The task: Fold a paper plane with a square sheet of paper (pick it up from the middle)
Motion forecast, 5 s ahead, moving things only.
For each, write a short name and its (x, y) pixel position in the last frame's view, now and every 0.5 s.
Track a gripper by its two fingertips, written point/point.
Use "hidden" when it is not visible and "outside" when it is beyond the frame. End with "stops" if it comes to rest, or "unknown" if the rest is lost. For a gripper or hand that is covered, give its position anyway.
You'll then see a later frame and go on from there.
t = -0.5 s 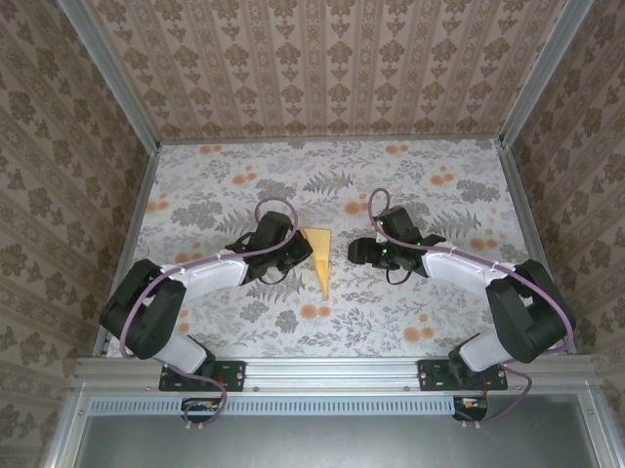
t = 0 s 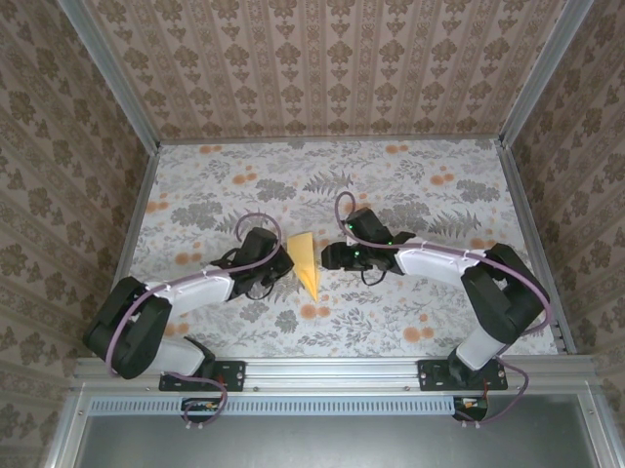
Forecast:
yellow paper plane: (304, 260) (296, 266) (289, 271) (285, 273) (293, 266) (301, 259) (315, 253) (327, 250) stops
robot's left gripper: (288, 262)/(289, 262) (276, 271)/(276, 271) (269, 278)/(270, 278) (268, 279)/(268, 279) (268, 280)/(268, 279) (279, 266)/(280, 266) (308, 249)/(308, 249) (313, 251)/(313, 251) stops
robot's right gripper: (324, 261)/(340, 262) (299, 270)/(316, 268) (299, 263)/(311, 263) (292, 267)/(304, 267) (289, 267)/(299, 267) (307, 261)/(308, 261) (337, 254)/(340, 254) (337, 254)/(346, 255) (332, 274)/(340, 274) (328, 272)/(337, 272) (329, 270)/(340, 269)

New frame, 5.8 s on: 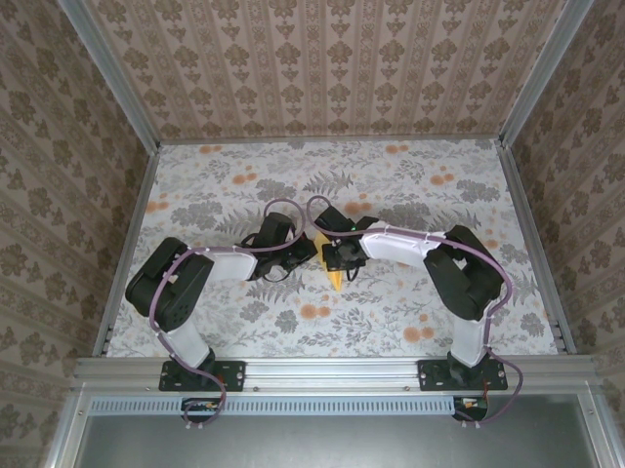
yellow paper plane: (330, 254) (338, 252) (346, 247) (344, 240) (343, 214) stops
robot's left gripper: (315, 251)/(315, 251) (287, 246)/(302, 236) (249, 252)/(278, 239) (236, 258)/(266, 244) (234, 258)/(265, 244) (210, 236)/(242, 223) (167, 237)/(202, 226) (173, 233)/(208, 227) (184, 227)/(218, 225) (185, 219)/(219, 216) (187, 222)/(221, 221)
robot's right gripper: (333, 264)/(338, 264) (346, 258)/(346, 258) (350, 256)/(353, 256) (348, 241)/(349, 241) (346, 223)/(349, 223) (342, 217)/(358, 217) (402, 191)/(440, 197) (429, 219)/(465, 225) (423, 215)/(458, 217) stops

